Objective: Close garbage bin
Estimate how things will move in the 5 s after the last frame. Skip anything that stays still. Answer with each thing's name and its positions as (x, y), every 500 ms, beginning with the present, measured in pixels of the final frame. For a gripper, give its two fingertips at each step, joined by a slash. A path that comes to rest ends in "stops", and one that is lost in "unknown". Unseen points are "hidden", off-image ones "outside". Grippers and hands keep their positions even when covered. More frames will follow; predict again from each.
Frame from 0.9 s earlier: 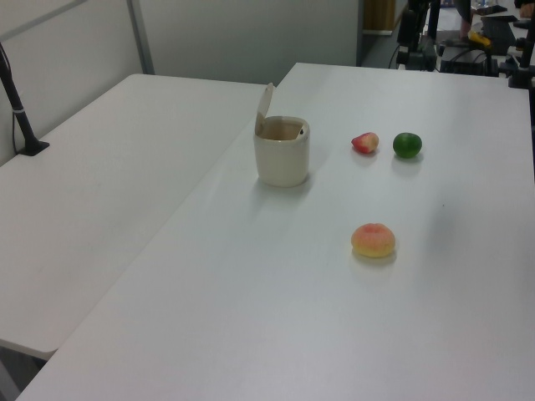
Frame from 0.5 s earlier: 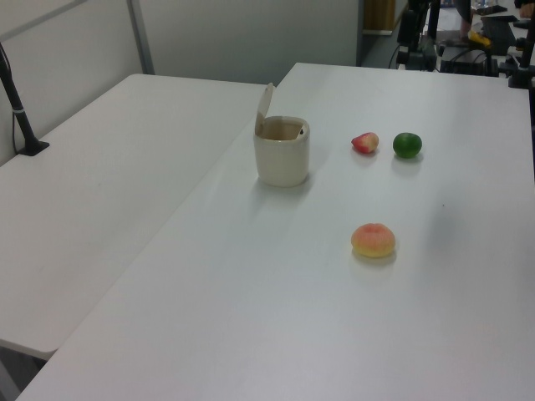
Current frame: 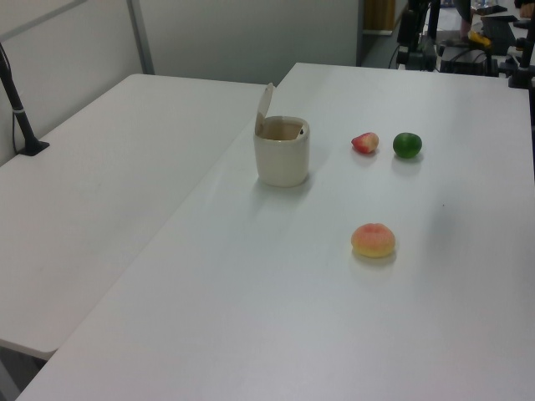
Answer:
cream garbage bin lid: (264, 108) (264, 108) (264, 108) (264, 108) (264, 108) (264, 108) (264, 108) (264, 108) (265, 108) (269, 110) (274, 117)
gripper: (410, 52)/(401, 63) (407, 57)/(402, 66) (397, 61)/(396, 62) (371, 53)/(371, 53) (333, 37)/(333, 37) (303, 42)/(303, 42) (278, 60)/(278, 60) (264, 79)/(264, 79) (260, 86)/(260, 86) (264, 95)/(264, 95) (280, 106)/(280, 106)

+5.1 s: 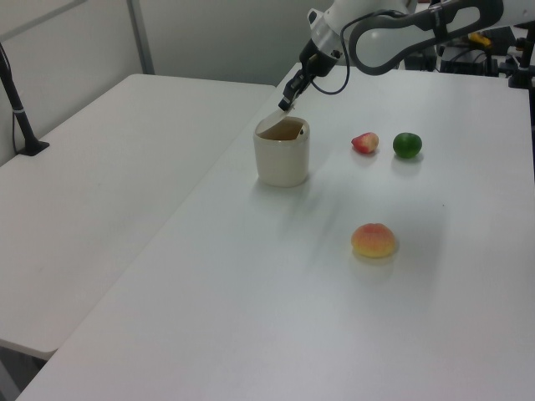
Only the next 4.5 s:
cream garbage bin lid: (275, 118) (279, 126) stops
gripper: (283, 107)/(282, 107) (291, 122)/(291, 122) (295, 127)/(295, 127) (295, 128)/(295, 128) (297, 120)/(296, 120) (321, 99)/(316, 103) (359, 76)/(346, 87) (409, 55)/(397, 66) (420, 45)/(408, 55) (403, 46)/(392, 58)

